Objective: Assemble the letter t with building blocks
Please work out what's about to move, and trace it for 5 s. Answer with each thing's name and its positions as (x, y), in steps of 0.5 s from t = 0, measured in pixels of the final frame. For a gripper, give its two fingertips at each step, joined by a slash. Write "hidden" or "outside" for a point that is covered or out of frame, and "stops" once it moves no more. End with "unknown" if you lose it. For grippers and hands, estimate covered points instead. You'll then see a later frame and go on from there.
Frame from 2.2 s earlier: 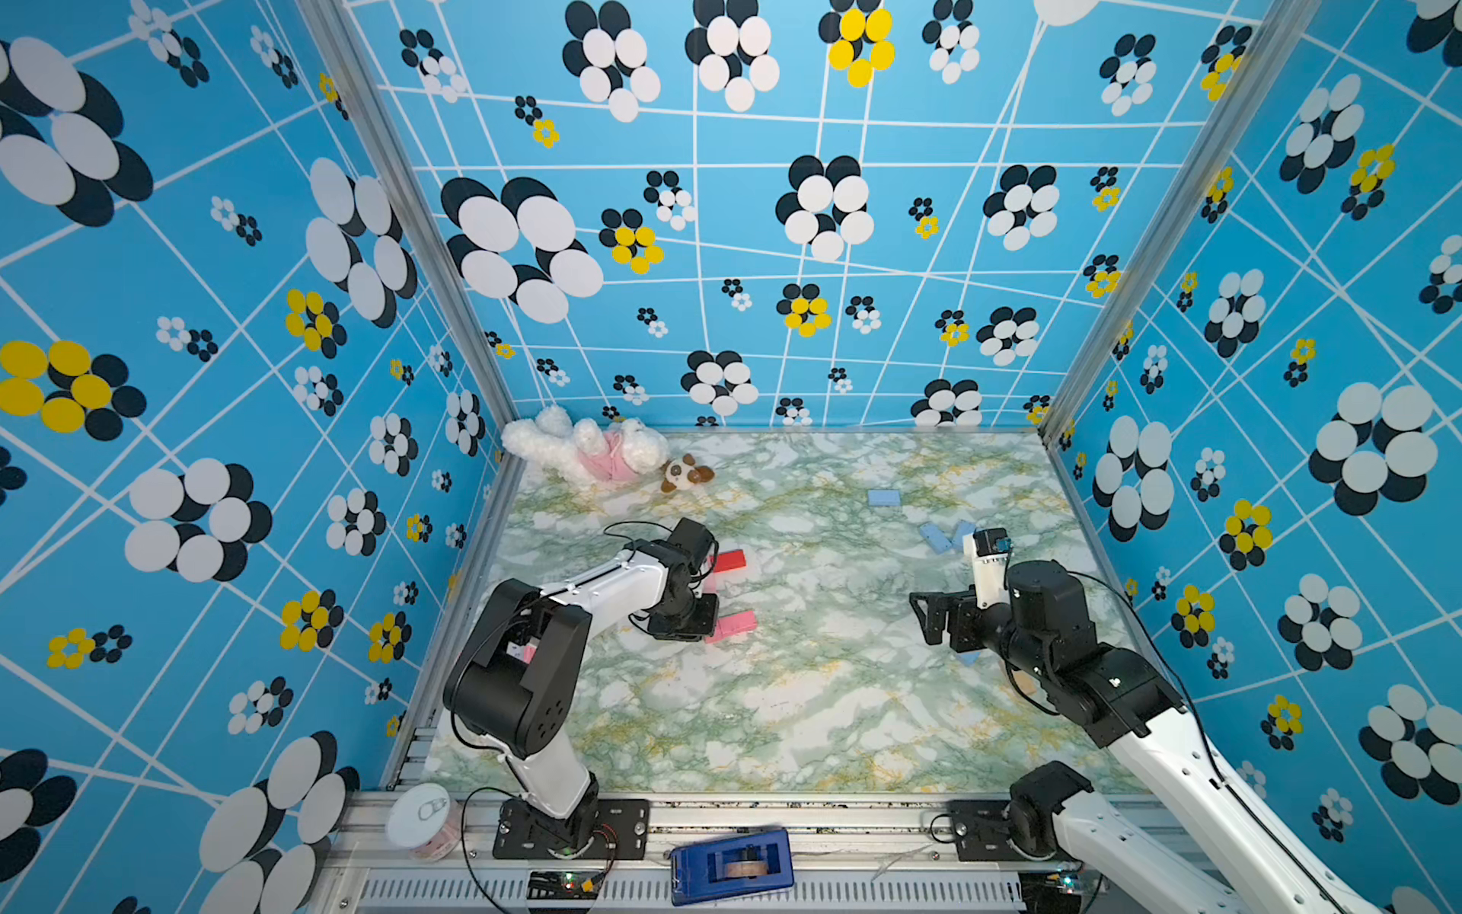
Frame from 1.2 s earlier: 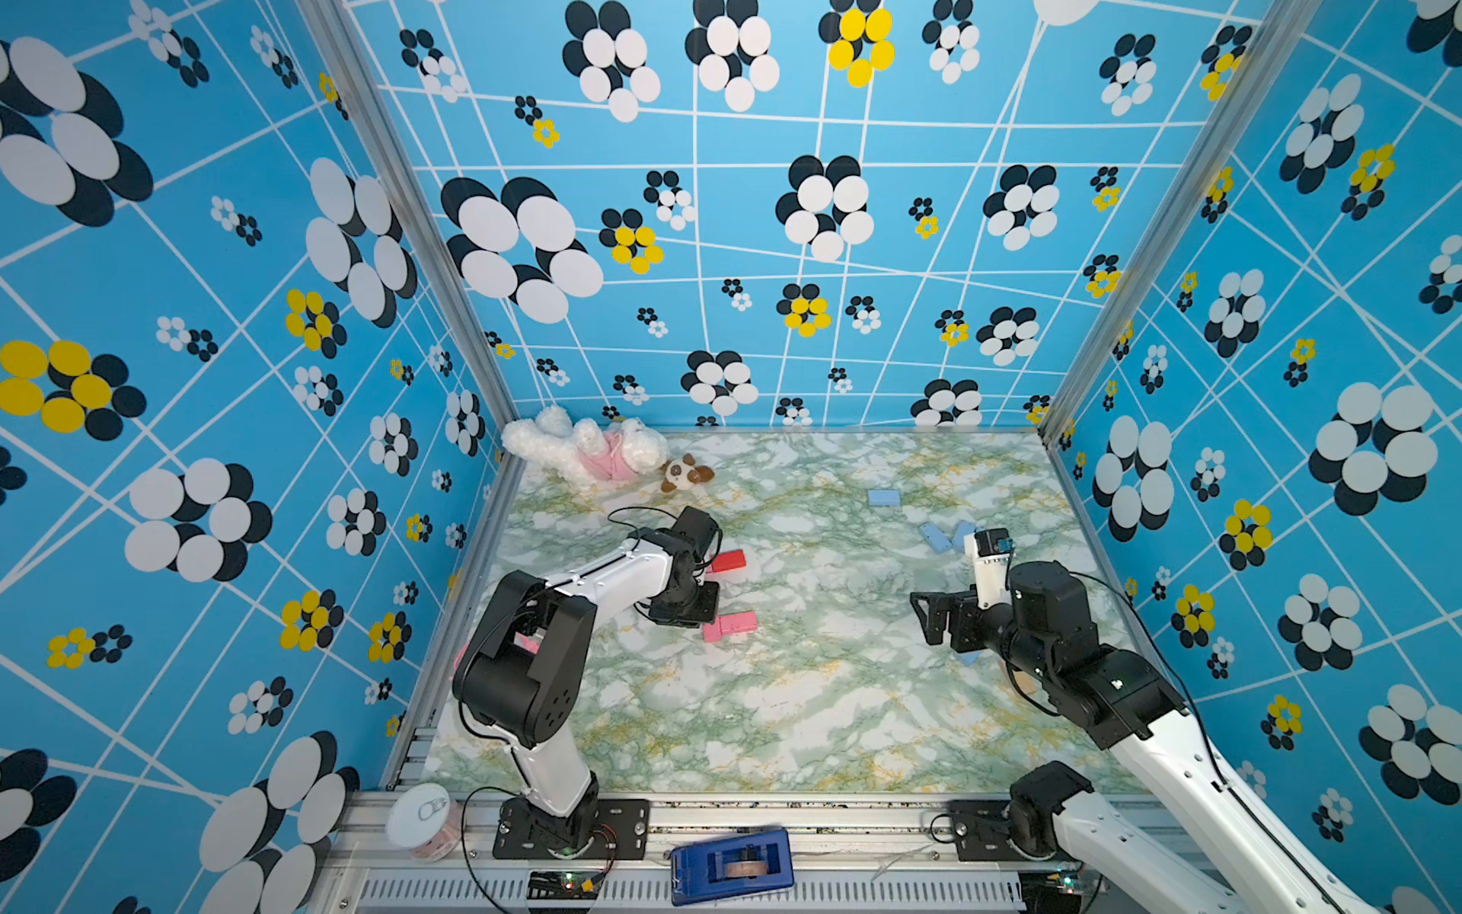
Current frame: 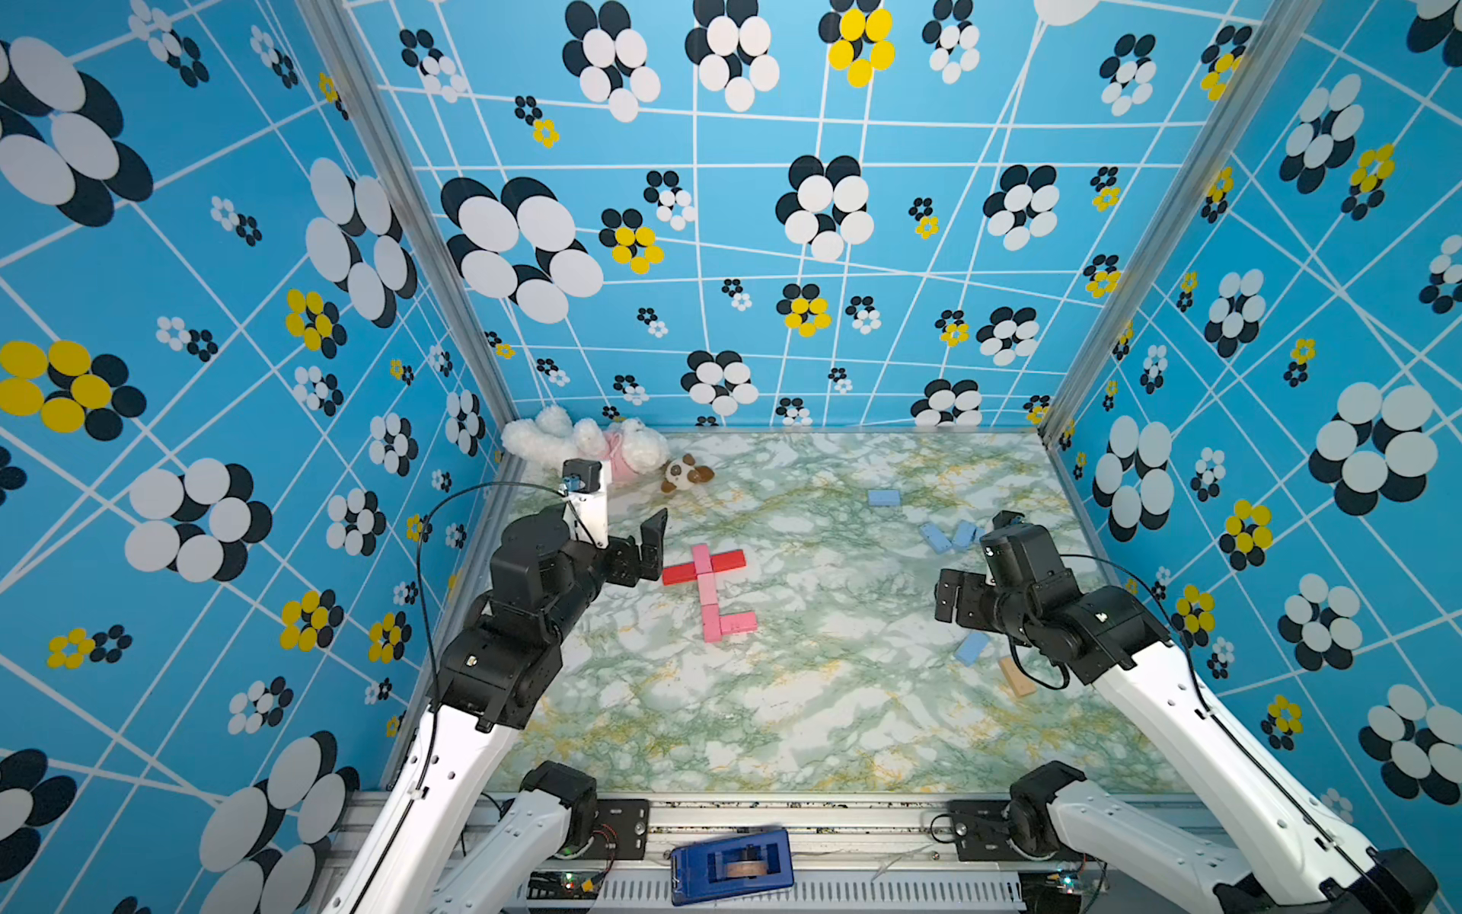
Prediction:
robot's left gripper: (596, 500)/(664, 512) (598, 510)/(667, 530) (617, 519)/(681, 541) (627, 524)/(688, 547) stops
robot's right gripper: (938, 590)/(1005, 600) (950, 596)/(1017, 612) (967, 604)/(1028, 629) (955, 621)/(998, 644) (955, 621)/(992, 641) (956, 632)/(991, 652) (956, 634)/(984, 650) (959, 638)/(977, 648) (956, 635)/(973, 644) stops

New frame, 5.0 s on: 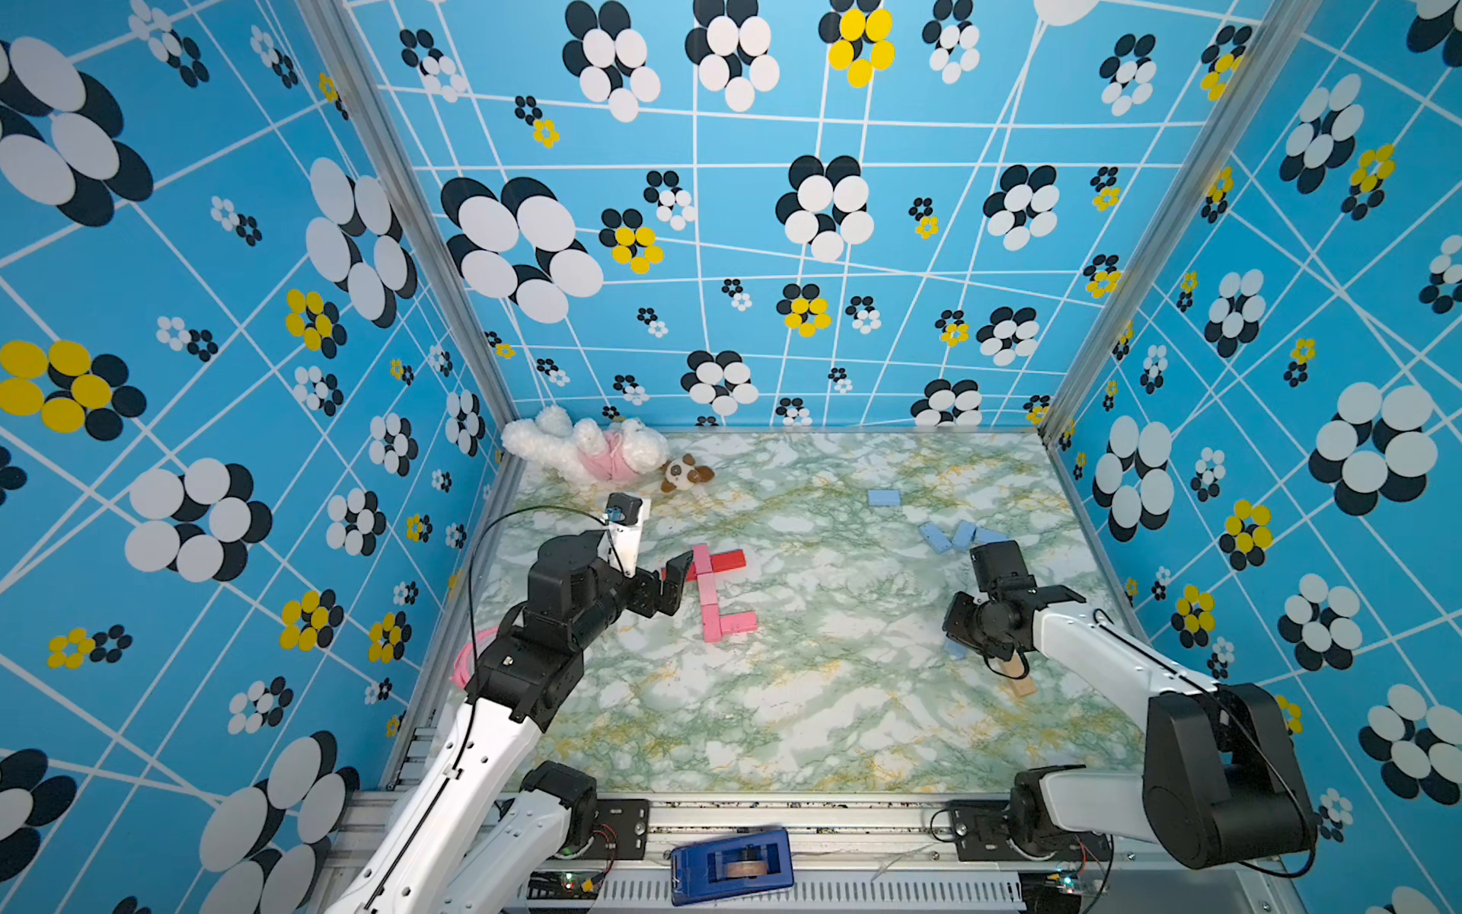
light blue block: (959, 644) hidden hidden hidden (839, 568) stops
robot's left gripper: (630, 532)/(690, 554) (624, 530)/(685, 551) (623, 531)/(684, 552) (624, 532)/(685, 553) (624, 532)/(685, 554) (624, 532)/(685, 554) (624, 532)/(685, 554) (624, 532)/(685, 554) (631, 534)/(691, 556) (644, 537)/(703, 564) (662, 545)/(719, 577)
robot's right gripper: (950, 628)/(966, 636) (913, 589)/(929, 594) (853, 559)/(869, 561) (833, 555)/(848, 555) (831, 562)/(847, 561) (823, 563)/(838, 563) (820, 564)/(843, 563) (831, 524)/(877, 523) (911, 540)/(974, 542) (935, 548)/(996, 553) (927, 539)/(965, 542)

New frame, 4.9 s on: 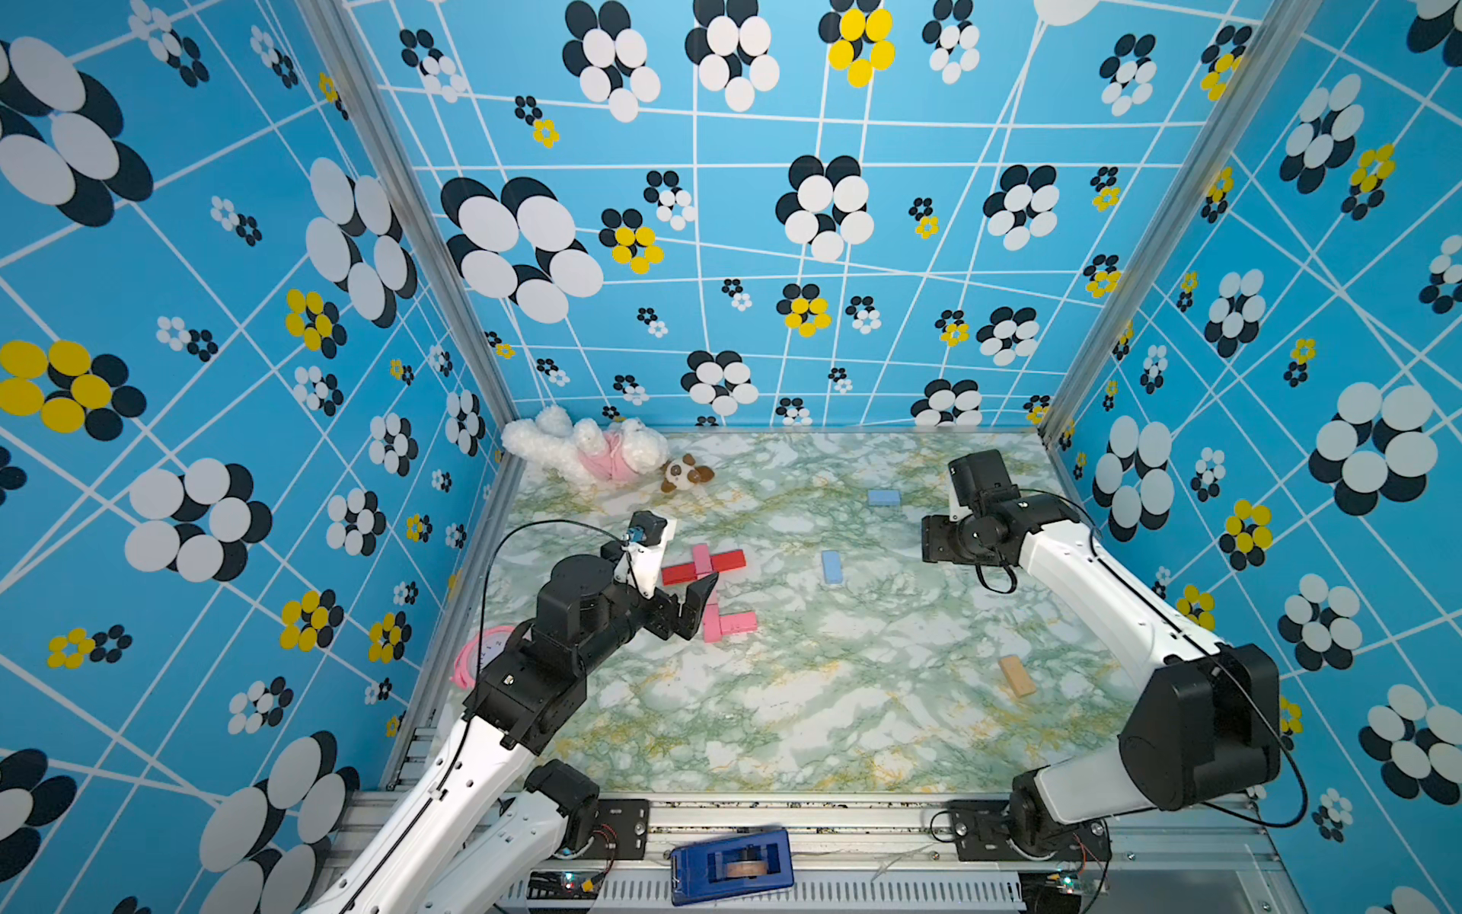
light blue block: hidden (934, 537) (934, 537) (934, 537) (934, 537) (934, 537) (934, 537) (932, 537) hidden hidden (846, 537)
robot's right gripper: (925, 544)/(966, 547) (921, 524)/(957, 528) (919, 521)/(957, 526) (917, 521)/(951, 527) (917, 524)/(947, 529) (917, 528)/(946, 533) (920, 537)/(942, 541) (924, 538)/(939, 540) (929, 531)/(944, 533) (890, 526)/(904, 525) (825, 546)/(835, 536)

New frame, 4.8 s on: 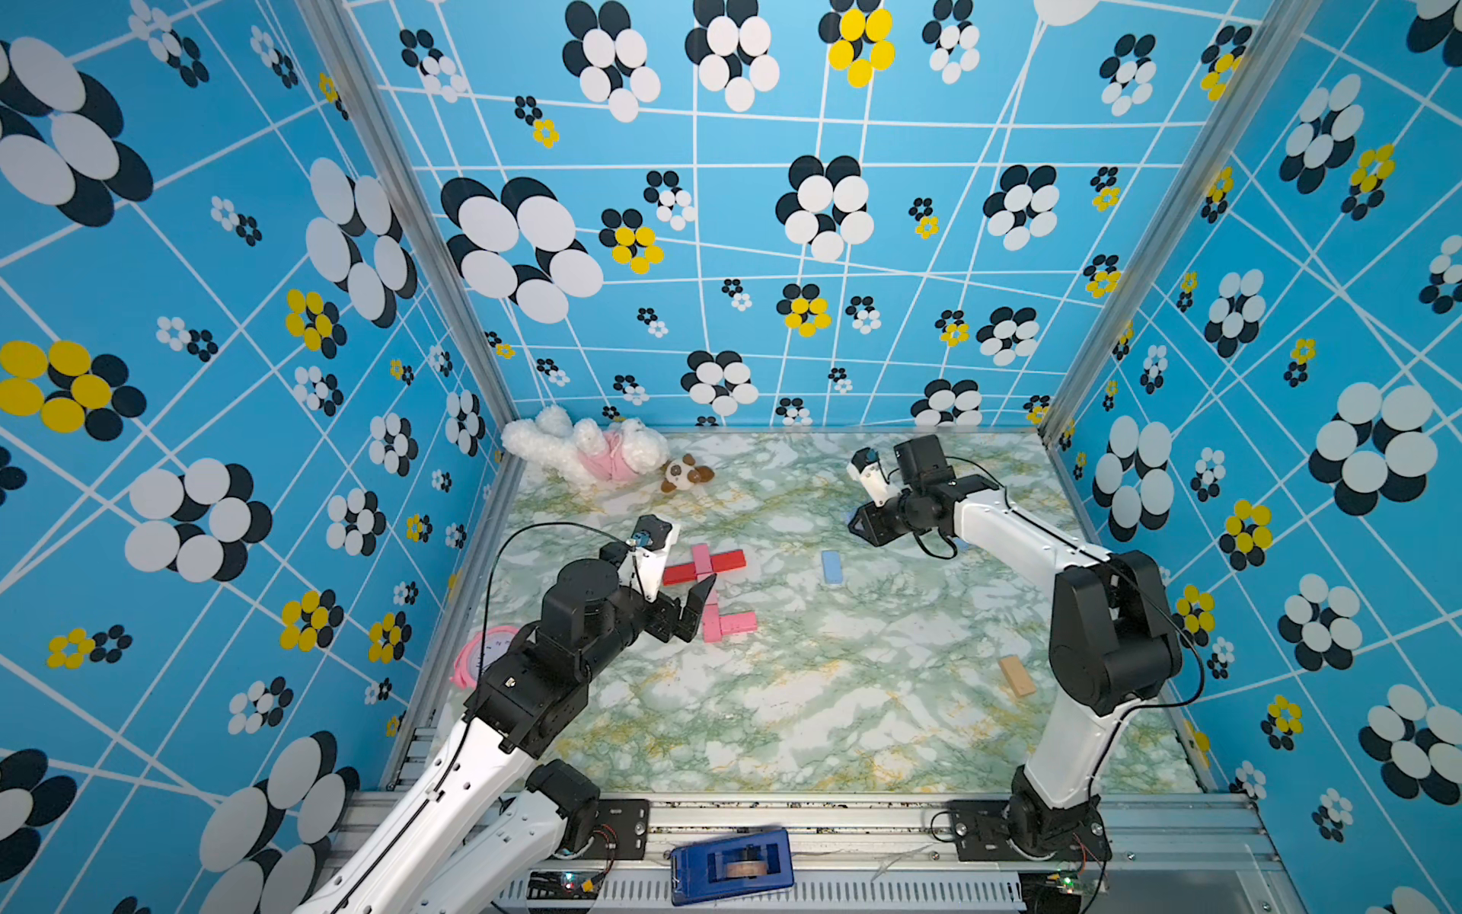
light blue block: (861, 528) (817, 554) (800, 569) (809, 571) stops
robot's left gripper: (655, 544)/(714, 577) (632, 538)/(696, 567) (614, 535)/(682, 560) stops
robot's right gripper: (850, 528)/(862, 522) (805, 560)/(811, 547) (796, 576)/(799, 561) (804, 577)/(805, 562) (806, 581)/(806, 566) (807, 581)/(807, 566) (808, 581)/(809, 566) (809, 586)/(809, 564) (808, 584)/(810, 559) (829, 549)/(832, 539) (848, 555)/(849, 553)

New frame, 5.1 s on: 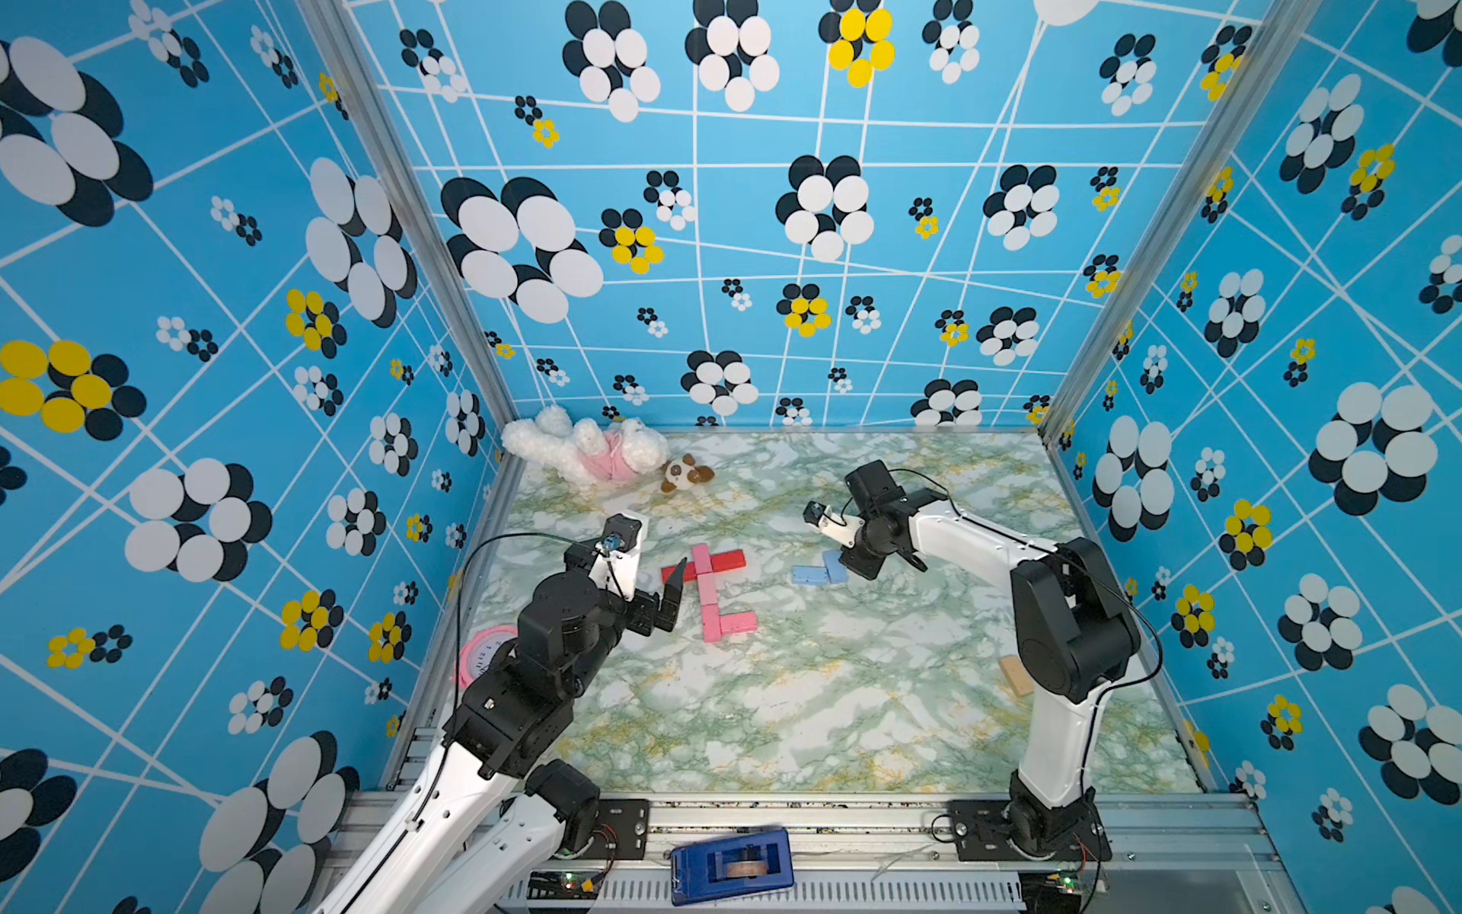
robot's right gripper: (848, 557)/(850, 555) (848, 568)/(849, 566) (846, 571)/(847, 568) (845, 572)/(846, 570) (845, 576)/(846, 574) (848, 565)/(859, 548) (894, 498)/(933, 483) (961, 484)/(1002, 495) (958, 505)/(988, 517) (958, 516)/(981, 526) (956, 519)/(977, 529)

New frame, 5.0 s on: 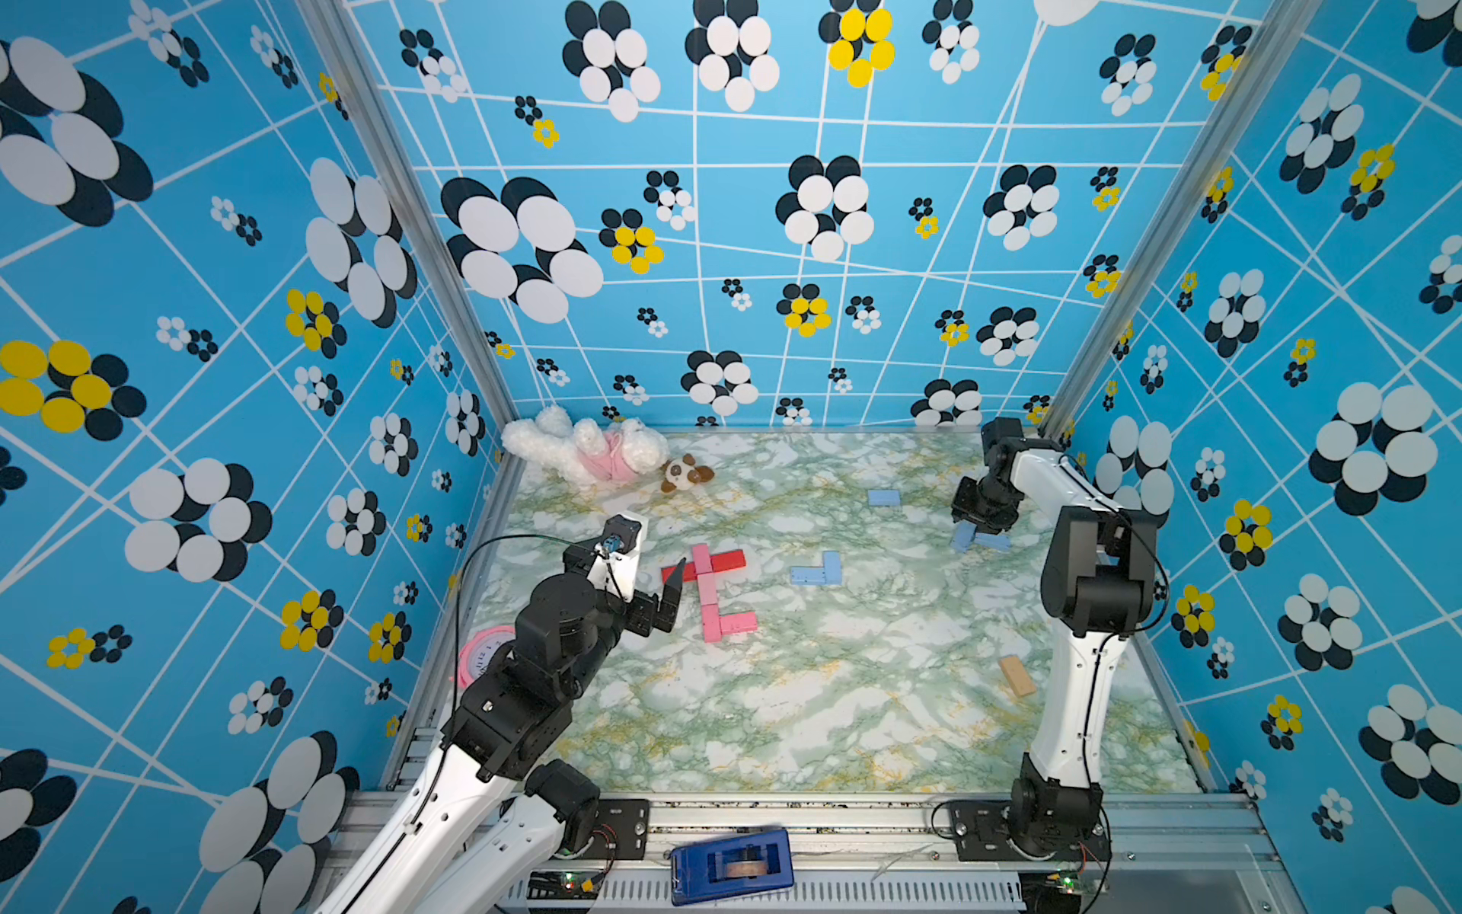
light blue block: (964, 535) (962, 535) (964, 535) (968, 525) hidden hidden (880, 580) (872, 580) (865, 579) stops
robot's right gripper: (956, 519)/(977, 529) (954, 526)/(974, 535) (957, 527)/(971, 533) (960, 514)/(976, 517) (912, 552)/(921, 540) (892, 579)/(892, 563) (873, 583)/(871, 567) (860, 583)/(858, 567) stops

